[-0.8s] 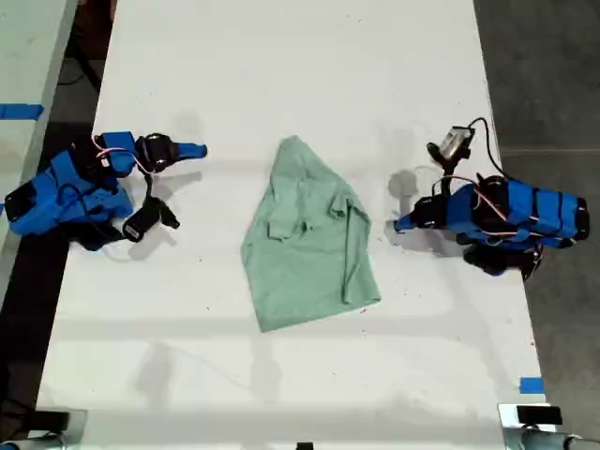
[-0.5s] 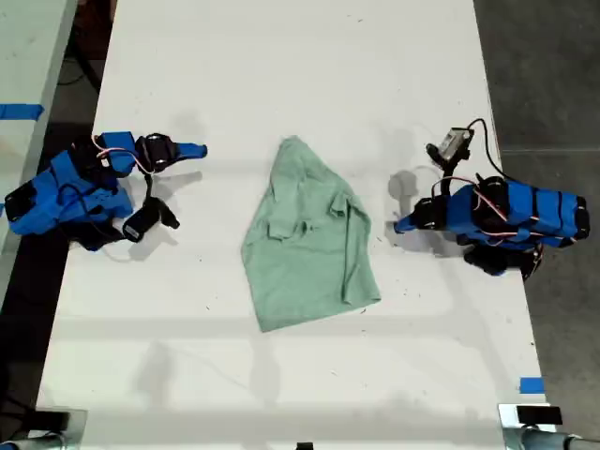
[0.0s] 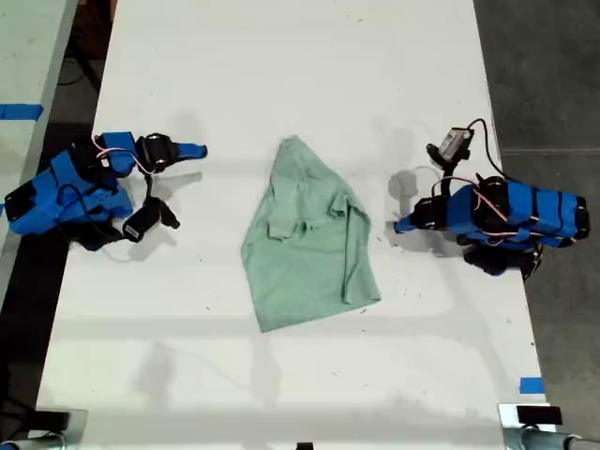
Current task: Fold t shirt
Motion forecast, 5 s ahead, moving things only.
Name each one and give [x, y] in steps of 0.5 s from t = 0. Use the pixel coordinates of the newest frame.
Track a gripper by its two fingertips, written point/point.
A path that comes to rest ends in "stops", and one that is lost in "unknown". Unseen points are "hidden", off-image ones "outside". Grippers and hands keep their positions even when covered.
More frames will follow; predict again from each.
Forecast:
green t-shirt: [307, 246] [307, 246] [307, 246] [307, 246] [293, 249] [275, 253] [265, 256] [263, 257] [268, 255] stops
robot's left gripper: [207, 154]/[207, 154] [204, 214]/[204, 214] [248, 266]/[248, 266] [269, 282]/[281, 281] [258, 289]/[260, 289] [228, 276]/[229, 276] [230, 259]/[230, 259] [220, 276]/[220, 276] [254, 272]/[254, 272] [305, 264]/[317, 268] [260, 200]/[260, 200]

